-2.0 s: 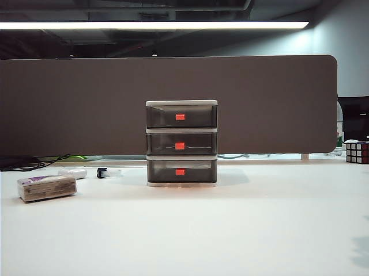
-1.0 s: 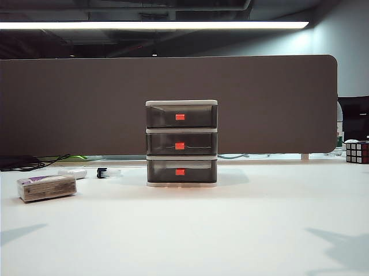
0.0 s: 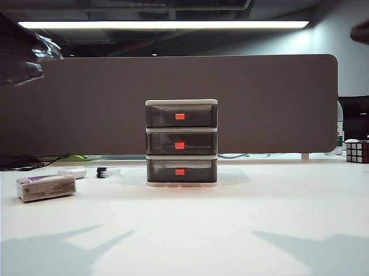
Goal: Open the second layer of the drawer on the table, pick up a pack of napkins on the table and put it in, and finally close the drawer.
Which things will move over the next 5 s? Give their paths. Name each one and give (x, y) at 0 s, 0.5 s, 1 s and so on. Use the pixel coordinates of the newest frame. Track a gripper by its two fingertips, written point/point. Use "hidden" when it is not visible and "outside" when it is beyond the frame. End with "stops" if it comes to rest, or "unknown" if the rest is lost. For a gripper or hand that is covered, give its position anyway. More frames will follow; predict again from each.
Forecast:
robot's left gripper: (40, 70)/(58, 53) (85, 100)/(106, 89) (149, 113)/(170, 108) (160, 140)/(190, 140) (165, 143)/(193, 141) (171, 145)/(199, 143) (165, 145)/(192, 143) (161, 145)/(188, 143) (168, 145)/(186, 143) (175, 144)/(180, 144) (177, 144)/(179, 144)
robot's right gripper: (355, 27)/(355, 27) (328, 34)/(328, 34) (282, 65)/(282, 65) (268, 77)/(268, 77) (246, 96)/(246, 96) (236, 98)/(236, 98) (225, 99)/(225, 99) (219, 101)/(219, 101) (219, 102)/(219, 102) (219, 102)/(219, 102) (213, 97)/(213, 97)

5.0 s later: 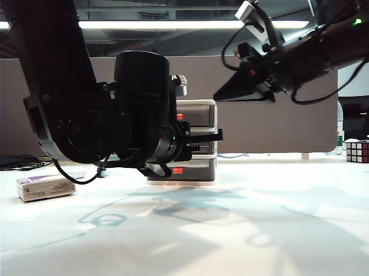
translucent second drawer with red handle: (181, 143) (181, 143) (180, 144) (179, 144) (175, 146) (172, 147) stops
robot's left gripper: (177, 144)/(179, 144) (177, 144)/(179, 144) (176, 145)/(179, 144) (177, 147)/(179, 147) (166, 149)/(169, 149) (156, 163)/(169, 162) (65, 99)/(90, 92) (52, 124)/(65, 118) (1, 118)/(14, 114) (17, 155)/(48, 156) (38, 170)/(65, 173)
robot's right gripper: (214, 98)/(214, 98) (197, 105)/(197, 105) (194, 106)/(194, 106) (194, 115)/(194, 115) (196, 115)/(196, 115) (195, 113)/(195, 113) (196, 115)/(196, 115) (195, 120)/(195, 120) (195, 120)/(195, 120) (195, 121)/(195, 121) (196, 125)/(196, 125)

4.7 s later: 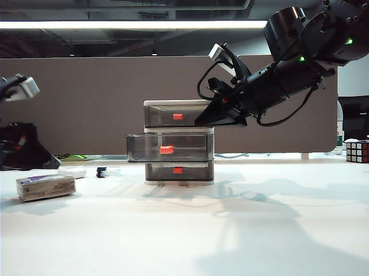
pack of napkins: (47, 189) (48, 188) (49, 188) (49, 186) (57, 162) (100, 114) (147, 98) (168, 113) (175, 121) (174, 132) (172, 146)
robot's left gripper: (28, 162)/(57, 166) (39, 177)/(65, 180) (43, 188)/(64, 200) (46, 189)/(58, 197) (52, 172)/(63, 179) (108, 87)/(118, 92) (143, 98)/(151, 102) (175, 123)/(183, 129) (175, 116)/(184, 123) (174, 109)/(189, 120) (159, 95)/(160, 95)
robot's right gripper: (196, 124)/(196, 124) (196, 126)/(196, 126) (196, 126)/(196, 126) (196, 126)/(196, 126) (196, 126)/(196, 126) (196, 124)/(196, 124) (213, 90)/(213, 90) (216, 91)/(216, 91) (215, 91)/(215, 91) (215, 91)/(215, 91) (209, 81)/(209, 81)

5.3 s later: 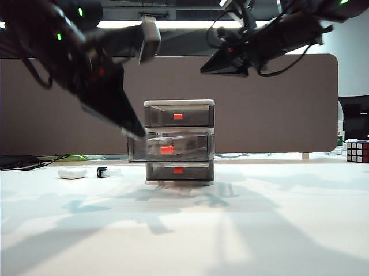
pack of napkins: (172, 146) (172, 146) (174, 144) (178, 143) (180, 142) stops
translucent second drawer with red handle: (171, 147) (171, 147) (174, 145) (178, 143) (180, 143) stops
robot's left gripper: (144, 135)/(144, 134) (155, 164)/(156, 164) (163, 152)/(164, 152) (166, 158)/(167, 159) (171, 148)/(172, 149) (163, 145)/(164, 146) (122, 95)/(124, 96) (35, 56)/(37, 56) outside outside outside
robot's right gripper: (200, 71)/(200, 71) (169, 91)/(169, 91) (170, 101)/(170, 101) (170, 102)/(170, 102) (171, 103)/(171, 103) (173, 104)/(173, 104) (200, 50)/(200, 50) (253, 3)/(253, 3) (341, 43)/(341, 43) outside outside

